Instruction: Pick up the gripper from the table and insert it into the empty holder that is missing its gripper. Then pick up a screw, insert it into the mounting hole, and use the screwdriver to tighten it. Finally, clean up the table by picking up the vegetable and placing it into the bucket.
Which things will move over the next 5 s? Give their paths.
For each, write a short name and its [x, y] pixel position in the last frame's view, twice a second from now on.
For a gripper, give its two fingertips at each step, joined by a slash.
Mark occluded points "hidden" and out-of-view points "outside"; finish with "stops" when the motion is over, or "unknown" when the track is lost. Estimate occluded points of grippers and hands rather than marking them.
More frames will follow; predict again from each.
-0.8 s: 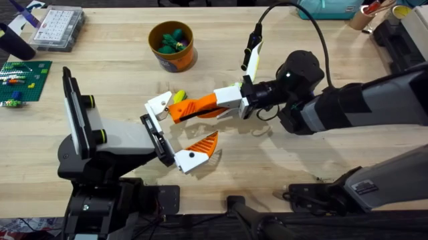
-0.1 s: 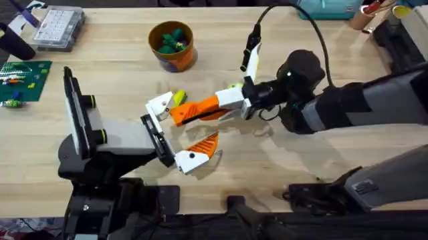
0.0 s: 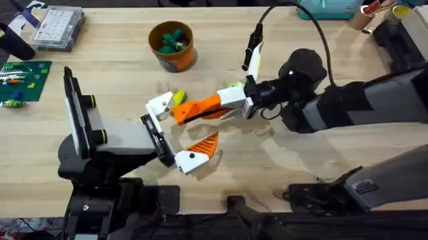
orange gripper finger piece: [192, 111] [193, 113] [192, 114] [192, 113] [191, 112] [191, 112] [191, 110] [191, 108] [188, 109] [183, 107] [180, 105]
robot's right gripper: [201, 112]/[201, 112] [203, 112]/[203, 112] [203, 114]/[203, 114] [203, 114]/[203, 114] [203, 112]/[203, 112] [202, 111]/[202, 111] [202, 110]/[202, 110] [202, 108]/[202, 108] [196, 109]/[196, 109] [194, 106]/[194, 106] [189, 103]/[189, 103]

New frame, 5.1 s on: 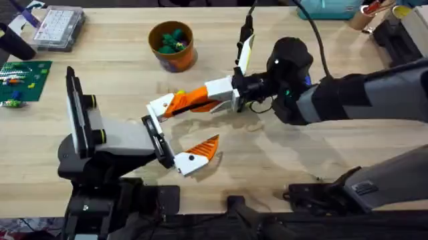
robot's right gripper: [189, 103]/[189, 103] [186, 106]/[186, 106] [183, 106]/[183, 106] [182, 105]/[182, 105] [182, 105]/[182, 105] [181, 103]/[181, 103] [181, 103]/[181, 103] [181, 103]/[181, 103] [181, 102]/[181, 103] [174, 91]/[182, 107] [181, 80]/[187, 98]

